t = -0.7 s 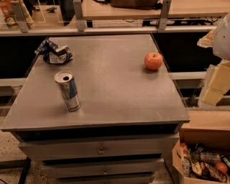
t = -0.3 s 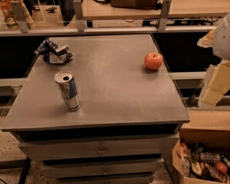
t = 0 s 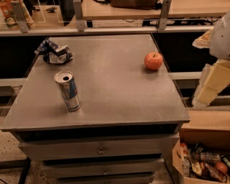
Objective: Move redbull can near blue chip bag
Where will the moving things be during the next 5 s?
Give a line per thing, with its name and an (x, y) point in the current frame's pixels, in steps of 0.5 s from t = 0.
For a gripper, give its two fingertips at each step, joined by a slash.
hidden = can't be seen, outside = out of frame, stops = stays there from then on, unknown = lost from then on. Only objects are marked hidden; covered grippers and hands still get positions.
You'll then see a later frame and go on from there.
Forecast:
robot gripper: (197, 105)/(193, 44) (159, 97)/(162, 43) (118, 90)/(128, 40) (88, 86)/(103, 37) (82, 85)/(97, 34) (80, 90)/(98, 40) (77, 96)/(94, 47) (77, 102)/(90, 54) (79, 106)/(86, 58) (79, 111)/(82, 63) (74, 111)/(77, 68)

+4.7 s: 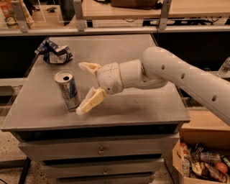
redbull can: (68, 91) (68, 91) (68, 91) (69, 91) (72, 89) (75, 75) (77, 60) (73, 55) (68, 50) (67, 54) (68, 57)
robot gripper: (78, 112)/(80, 65) (72, 110)/(75, 70) (66, 108)/(70, 76) (63, 105)/(67, 80) (66, 101)/(71, 81) (68, 85)/(73, 68) (69, 70)/(75, 54) (65, 64)/(71, 50) (60, 58)/(67, 45) (60, 61)/(66, 50) (60, 67)/(67, 50)

